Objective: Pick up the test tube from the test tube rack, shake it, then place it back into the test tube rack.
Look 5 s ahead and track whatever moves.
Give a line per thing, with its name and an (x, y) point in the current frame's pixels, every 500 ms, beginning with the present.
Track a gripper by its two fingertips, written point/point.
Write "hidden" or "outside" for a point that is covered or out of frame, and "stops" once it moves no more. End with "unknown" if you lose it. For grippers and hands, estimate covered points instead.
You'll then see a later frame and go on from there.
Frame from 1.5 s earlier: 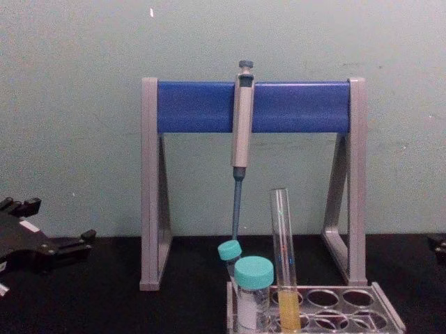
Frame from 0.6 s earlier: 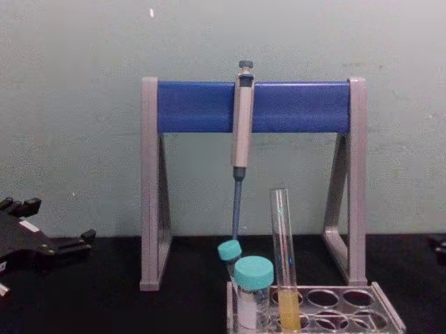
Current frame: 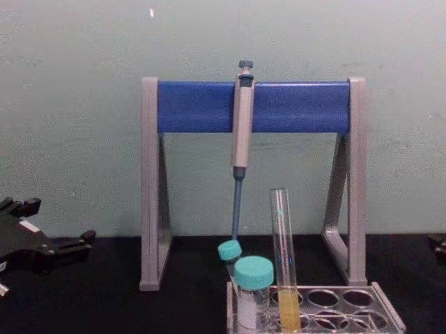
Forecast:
robot's right gripper: (433, 239)/outside (433, 239)/outside (432, 238)/outside (419, 231)/outside (383, 244)/(418, 218) (332, 256)/(357, 235) (284, 247)/(313, 230) (271, 247)/(301, 231) (263, 248)/(293, 231) (264, 247)/(292, 232) (271, 243)/(286, 235)

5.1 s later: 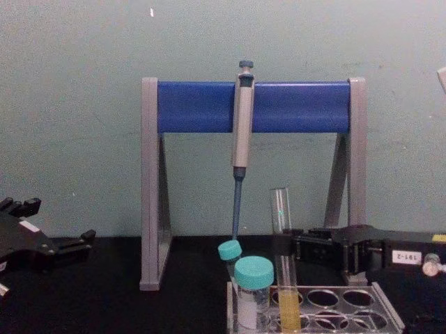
glass test tube with yellow liquid: (286, 271) (289, 249) (292, 226) (298, 197) (320, 143) (351, 135) (320, 142) (295, 133) (311, 134) (336, 142) (312, 141)
robot's right gripper: (274, 242)/(285, 236) (277, 241)/(284, 237) (279, 217)/(286, 212) (293, 154)/(301, 148) (321, 96)/(330, 93) (350, 95)/(360, 91) (306, 108)/(316, 105) (291, 92)/(301, 89) (309, 91)/(319, 89) (356, 100)/(366, 97) (292, 103)/(302, 100)

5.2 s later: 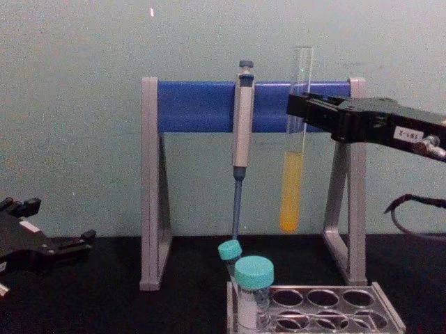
glass test tube with yellow liquid: (295, 138) (320, 137) (343, 141) (323, 153) (291, 146) (310, 136) (313, 135) (314, 157) (309, 192) (305, 227) (299, 247)
robot's right gripper: (293, 101)/(303, 99) (301, 101)/(311, 99) (350, 101)/(360, 99) (311, 116)/(322, 114) (284, 104)/(295, 102) (308, 98)/(319, 96) (307, 96)/(318, 95) (310, 115)/(320, 112) (303, 169)/(313, 165) (302, 186)/(312, 180) (295, 210)/(305, 204)

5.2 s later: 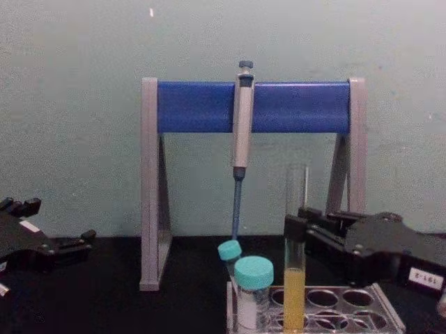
glass test tube with yellow liquid: (295, 256) (293, 269) (293, 275) (291, 276) (286, 274) (281, 272) stops
robot's right gripper: (291, 222)/(301, 215) (287, 240)/(297, 233) (288, 250)/(298, 242) (288, 251)/(299, 243) (276, 258)/(305, 238) (269, 264)/(313, 233) (287, 193)/(333, 167) (410, 146)/outside (406, 246)/outside (397, 273)/outside (398, 272)/outside

